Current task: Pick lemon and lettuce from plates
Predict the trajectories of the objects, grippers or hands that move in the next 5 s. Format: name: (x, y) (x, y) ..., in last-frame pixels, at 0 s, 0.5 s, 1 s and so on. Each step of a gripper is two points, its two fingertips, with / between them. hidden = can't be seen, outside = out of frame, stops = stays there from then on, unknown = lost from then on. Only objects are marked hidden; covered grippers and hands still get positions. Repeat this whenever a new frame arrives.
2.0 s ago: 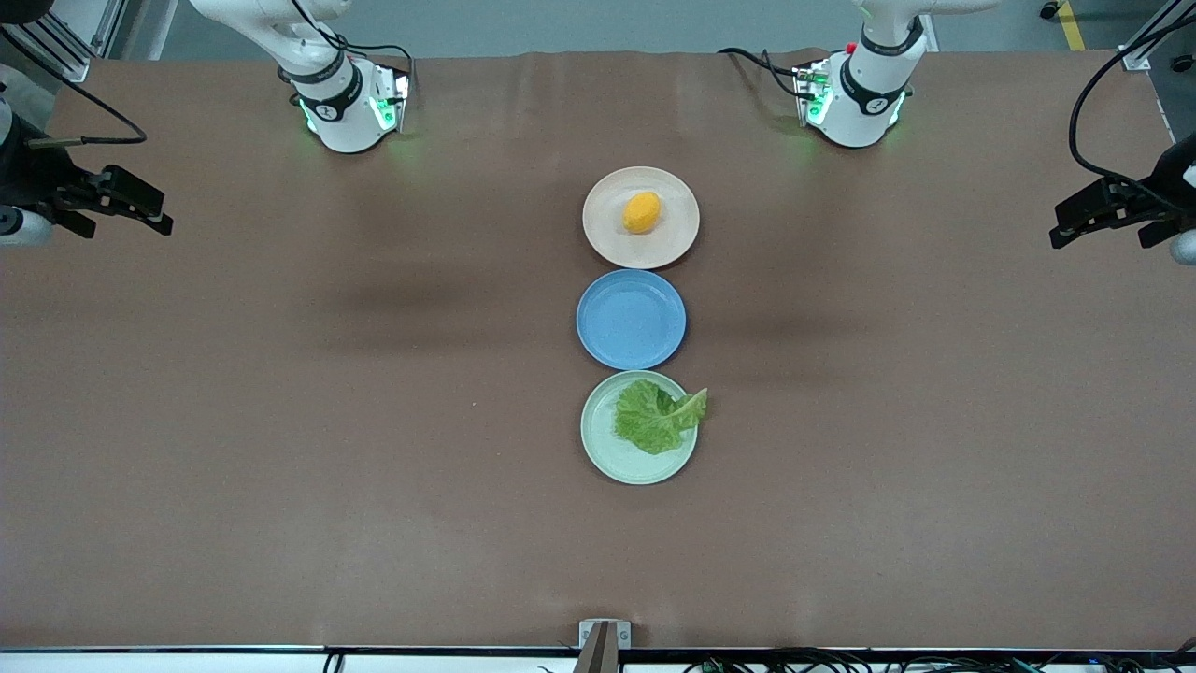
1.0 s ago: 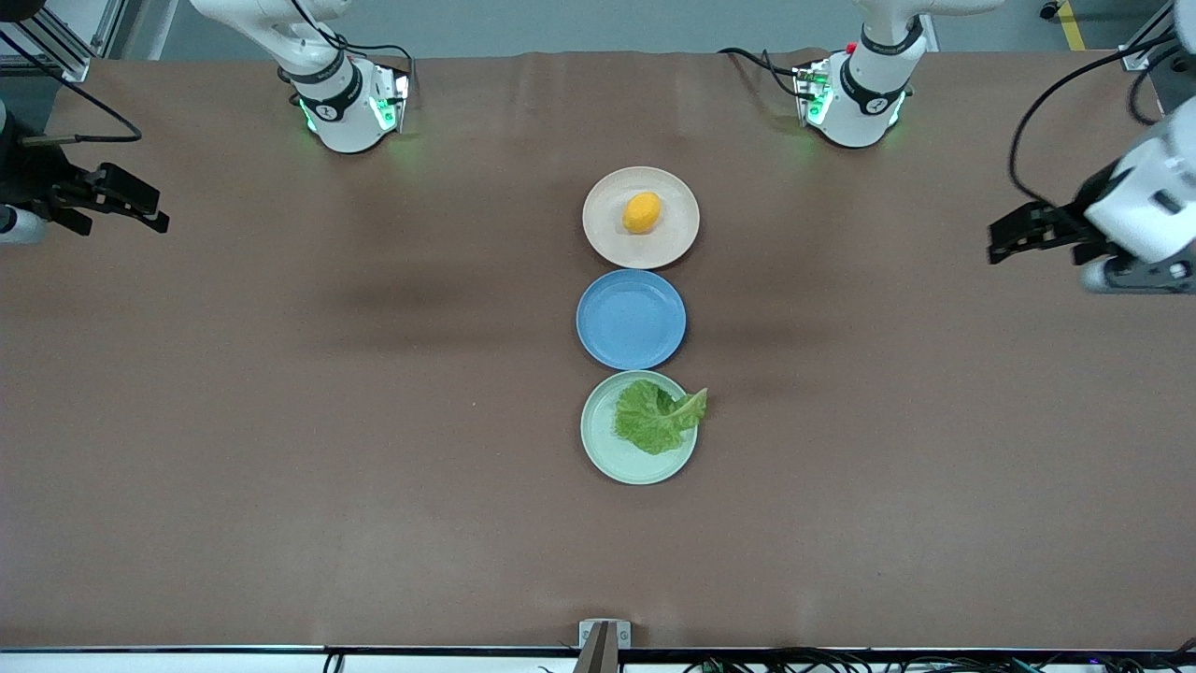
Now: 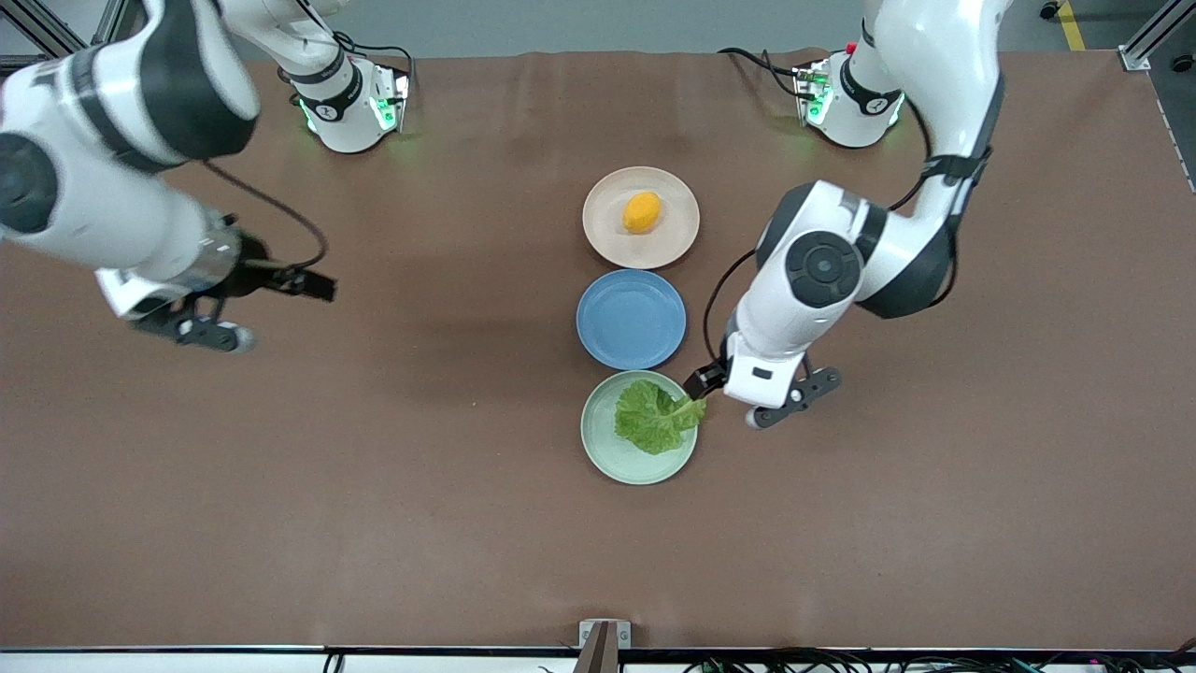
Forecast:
yellow lemon: (641, 211) (641, 211) (641, 211) (641, 212) (641, 213) (643, 213) (645, 217) (646, 224) (646, 231) (554, 270) (449, 314)
green lettuce leaf: (656, 417) (656, 417) (656, 417) (656, 417) (654, 419) (649, 428) (647, 432) (728, 418) (814, 404) (834, 385) (844, 365)
robot's left gripper: (700, 393)/(749, 365) (635, 423)/(673, 393) (632, 417)/(668, 388) (634, 416)/(667, 390) (633, 419)/(665, 394) (639, 417)/(652, 407) (637, 417)/(640, 414) (652, 414)/(656, 411) (800, 394)/(804, 391) (842, 350)/(846, 348) (857, 334)/(861, 333)
robot's right gripper: (269, 280)/(329, 294) (476, 186)/(528, 210) (562, 171)/(605, 194) (598, 202)/(637, 227) (613, 208)/(651, 232) (616, 204)/(652, 227) (622, 203)/(655, 226) (631, 210)/(656, 229) (633, 223)/(656, 241) (577, 270)/(606, 286) (438, 346)/(472, 356)

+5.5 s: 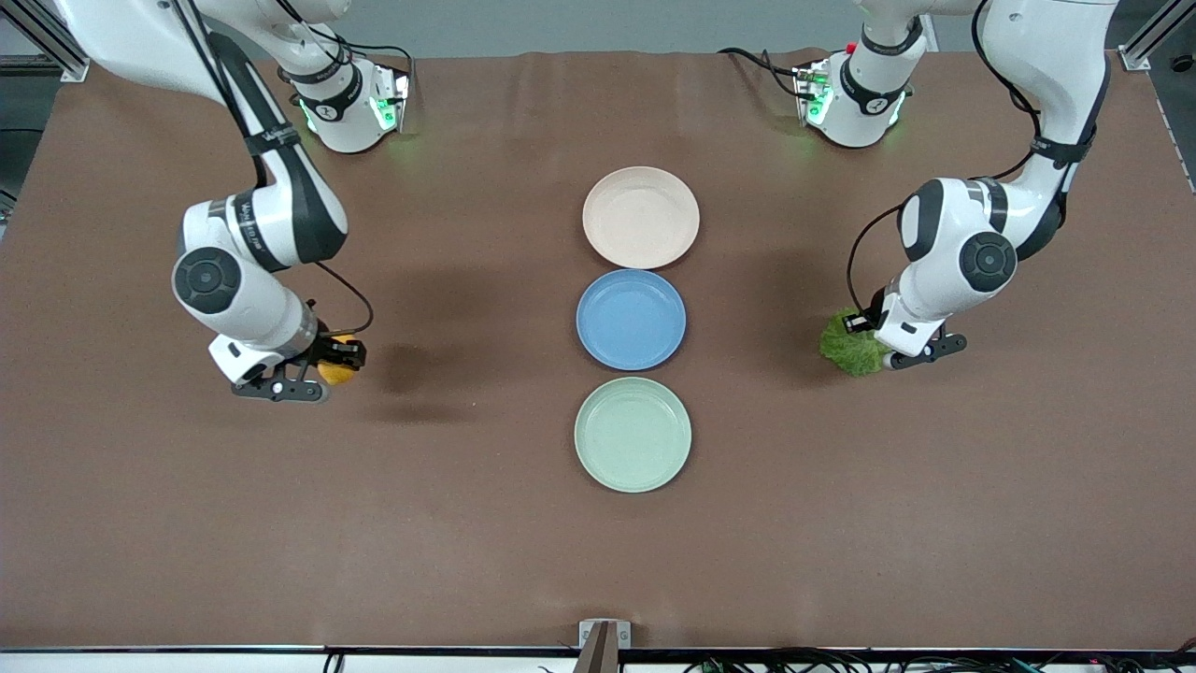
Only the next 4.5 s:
robot's left gripper: (852, 331)/(868, 325) (861, 335)/(910, 329) (933, 302)/(993, 299) (1035, 242)/(1109, 237) (1059, 239)/(1135, 233) (1058, 245)/(1133, 238) (1068, 252)/(1144, 245) stops
robot's right gripper: (317, 363)/(352, 365) (311, 358)/(344, 357) (320, 356)/(351, 354) (323, 355)/(354, 351) (298, 361)/(347, 355) (234, 370)/(292, 366) (140, 354)/(209, 350) (96, 352)/(169, 346) (112, 330)/(180, 324) (107, 309)/(177, 304)

